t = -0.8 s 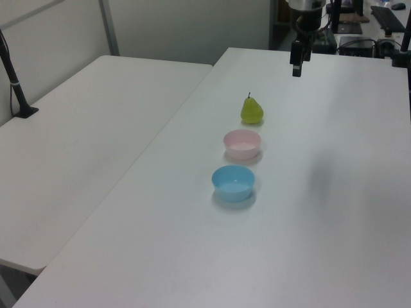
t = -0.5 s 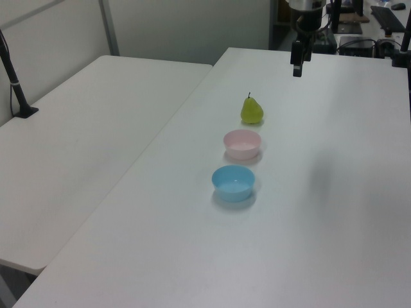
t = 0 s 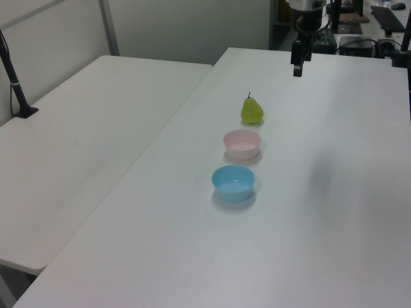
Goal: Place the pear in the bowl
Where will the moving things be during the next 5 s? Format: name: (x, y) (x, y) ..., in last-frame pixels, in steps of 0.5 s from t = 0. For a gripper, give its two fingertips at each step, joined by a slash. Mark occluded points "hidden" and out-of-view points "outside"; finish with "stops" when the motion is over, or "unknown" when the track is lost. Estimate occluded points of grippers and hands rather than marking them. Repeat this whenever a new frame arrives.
green pear: (252, 111) (252, 111) (252, 111) (252, 111) (252, 111) (251, 109) (250, 100) (249, 99) (245, 116) (244, 129) (246, 138)
gripper: (307, 61)/(298, 75) (299, 59)/(291, 72) (281, 72)/(273, 86) (266, 88)/(258, 102) (260, 101)/(252, 115) (255, 105)/(250, 114) (252, 93)/(247, 102) (254, 91)/(248, 100) (251, 113)/(243, 123) (248, 123)/(240, 133) (247, 130)/(240, 140)

